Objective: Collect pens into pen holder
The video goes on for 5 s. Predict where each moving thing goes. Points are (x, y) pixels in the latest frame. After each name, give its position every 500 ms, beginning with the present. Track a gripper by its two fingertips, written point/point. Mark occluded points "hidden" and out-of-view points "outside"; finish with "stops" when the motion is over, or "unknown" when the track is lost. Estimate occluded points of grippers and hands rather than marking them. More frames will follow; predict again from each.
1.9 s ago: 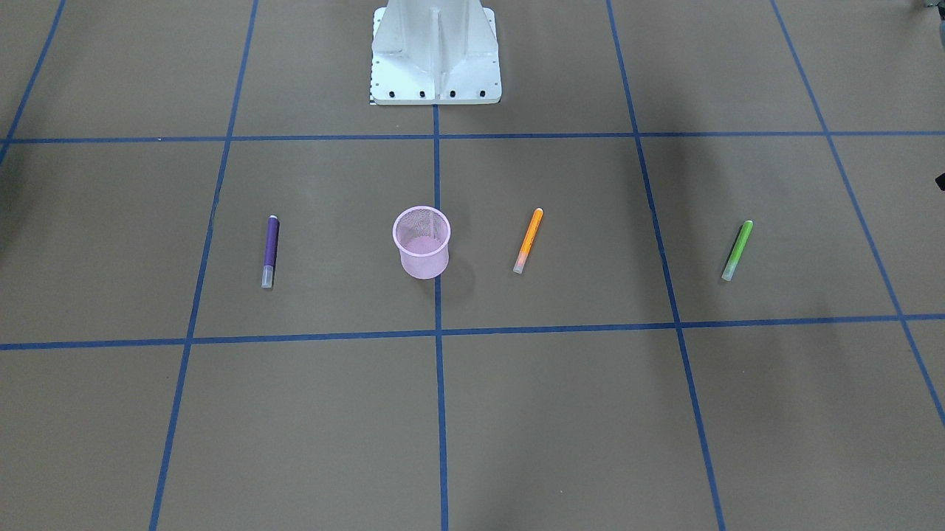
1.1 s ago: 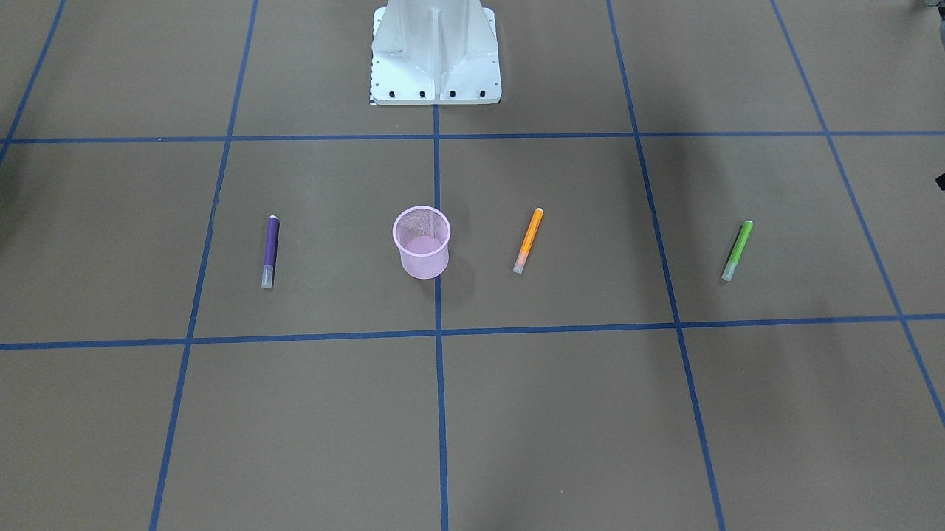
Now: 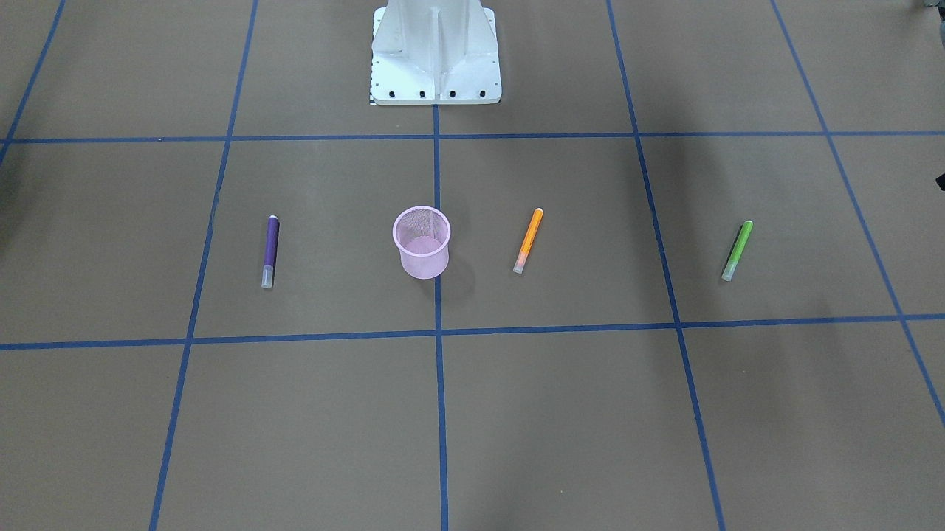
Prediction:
yellow pen: hidden hidden hidden (49, 279) (192, 265) (284, 248) (376, 232) (420, 224) stops
robot's left gripper: outside/(940, 187) outside/(940, 188) outside/(940, 191) outside/(929, 195) outside/(922, 196) outside/(918, 199) outside/(909, 202) outside/(907, 204) (931, 222)/(879, 212) (826, 259)/(775, 248) (774, 254)/(729, 238)
robot's right gripper: outside outside outside (36, 305)/(23, 307) (217, 259)/(205, 262) (355, 221)/(343, 224) (420, 222)/(409, 225) (424, 230)/(413, 233) (435, 218)/(386, 230) (381, 221)/(330, 234) (237, 254)/(181, 259)

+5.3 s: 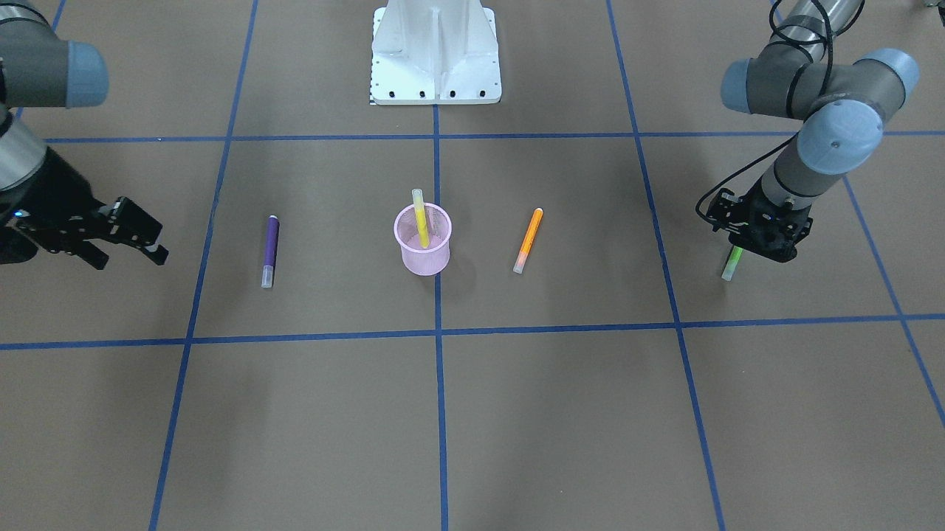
green pen: (737, 251) (737, 251) (737, 252) (739, 255) (737, 256) (727, 256) (672, 250) (529, 233) (465, 225) (408, 219) (409, 226)
robot's left gripper: (760, 247)/(717, 230) (752, 244)/(713, 225) (750, 260)/(713, 240) (753, 263)/(722, 247) (748, 264)/(723, 251) (726, 263)/(718, 259) (619, 259)/(611, 252) (479, 225)/(472, 219) (428, 217)/(421, 212) (407, 225)/(399, 220) (415, 237)/(401, 228)
robot's right gripper: (166, 261)/(110, 266) (41, 277)/outside (13, 276)/outside (8, 269)/outside (8, 267)/outside outside outside outside outside outside (43, 276)/outside

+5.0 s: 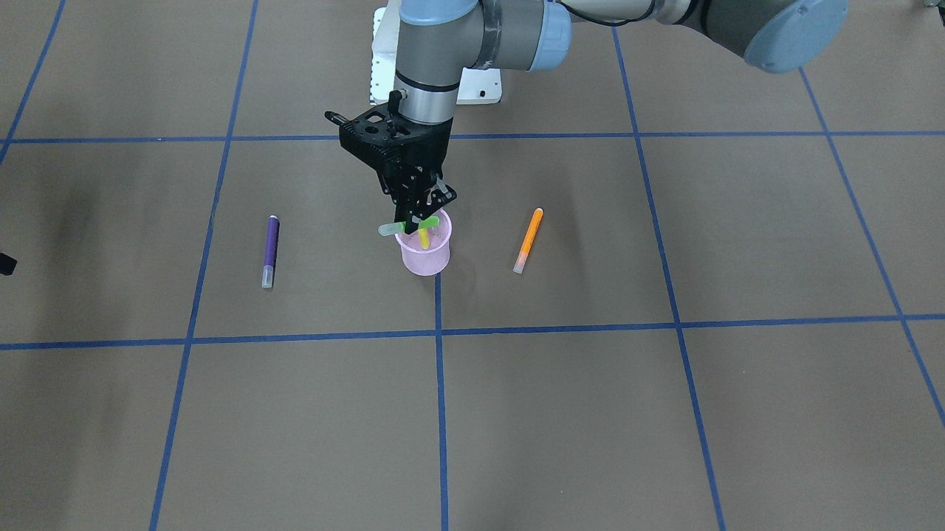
purple pen: (270, 252) (270, 252) (270, 252) (270, 252) (270, 252) (270, 252) (270, 252) (274, 250) (282, 246) (290, 241) (320, 234)
robot's left gripper: (414, 237)/(402, 228) (488, 243)/(435, 218) (638, 235)/(582, 214) (667, 229)/(610, 210) (671, 225)/(614, 206) (676, 224)/(620, 206) (678, 225)/(621, 206) (678, 224)/(621, 206) (678, 224)/(621, 206) (680, 224)/(623, 205) (687, 223)/(629, 205)
robot's right gripper: (40, 276)/outside (155, 273)/(105, 275) (276, 248)/(228, 248) (286, 246)/(243, 249) (286, 255)/(246, 258) (291, 255)/(253, 257) (284, 255)/(252, 257) (279, 255)/(253, 256) (275, 255)/(266, 255) (294, 243)/(284, 243) (349, 229)/(339, 228)

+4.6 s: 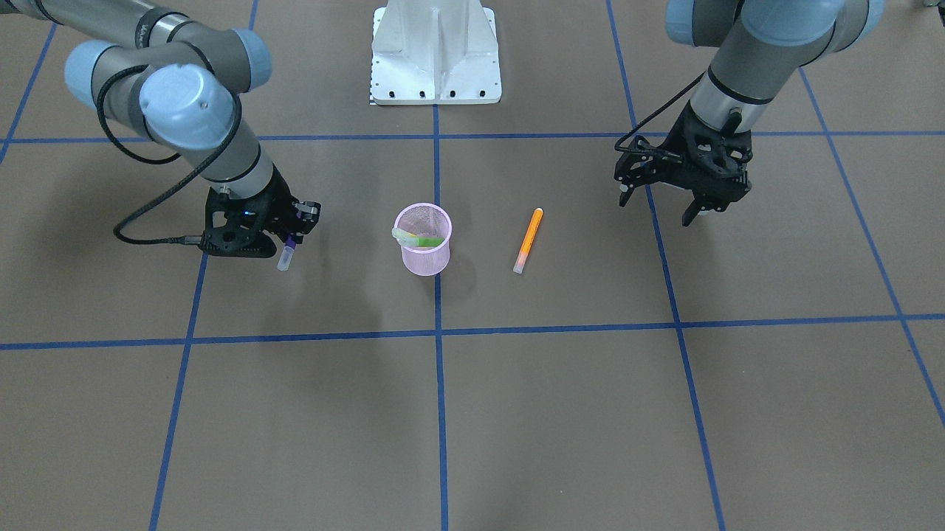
purple pen: (291, 240) (325, 232) (360, 224) (385, 218) (390, 218) (400, 224) (411, 230) (419, 235) stops
robot's left gripper: (681, 223)/(623, 205) (688, 224)/(630, 205) (689, 225)/(631, 207) (689, 227)/(632, 209) (689, 227)/(632, 210) (689, 228)/(632, 210) (680, 228)/(623, 212) (605, 237)/(554, 221) (575, 258)/(533, 239) (561, 253)/(523, 235) (549, 248)/(516, 234)
robot's right gripper: (299, 240)/(289, 240) (357, 228)/(347, 226) (384, 225)/(375, 223) (390, 225)/(381, 222) (394, 224)/(385, 221) (410, 227)/(388, 220) (407, 223)/(366, 210) (318, 236)/(272, 224) (205, 243)/(152, 236) (153, 242)/(89, 236) (141, 243)/(78, 238)

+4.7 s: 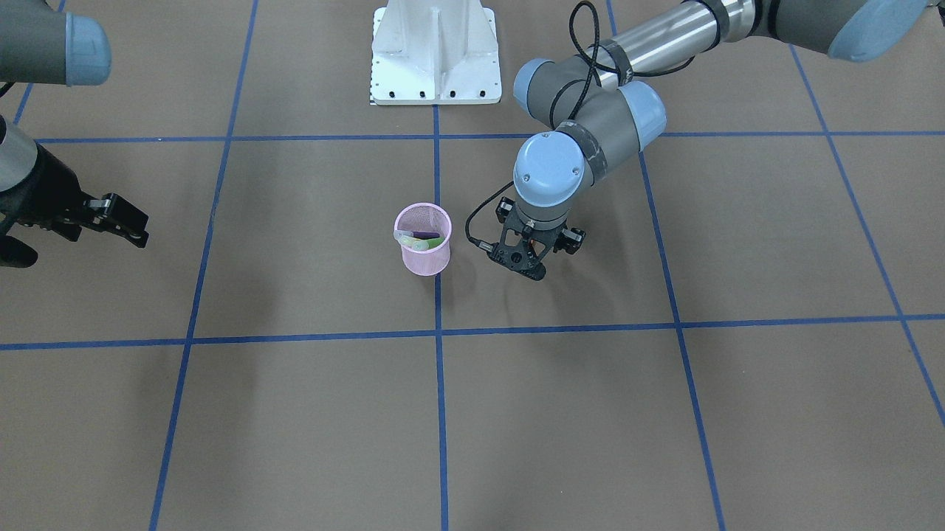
orange pen: hidden hidden hidden (527, 245) (527, 245) (527, 245) (523, 243) (489, 236) (455, 229) (424, 222) (416, 215)
robot's left gripper: (555, 249)/(519, 232) (545, 249)/(514, 236) (541, 250)/(514, 239) (538, 249)/(516, 239) (537, 248)/(517, 239) (532, 246)/(523, 242) (529, 245)/(521, 241) (505, 236)/(495, 232) (436, 227)/(425, 223) (426, 226)/(416, 222) (414, 214)/(405, 210)

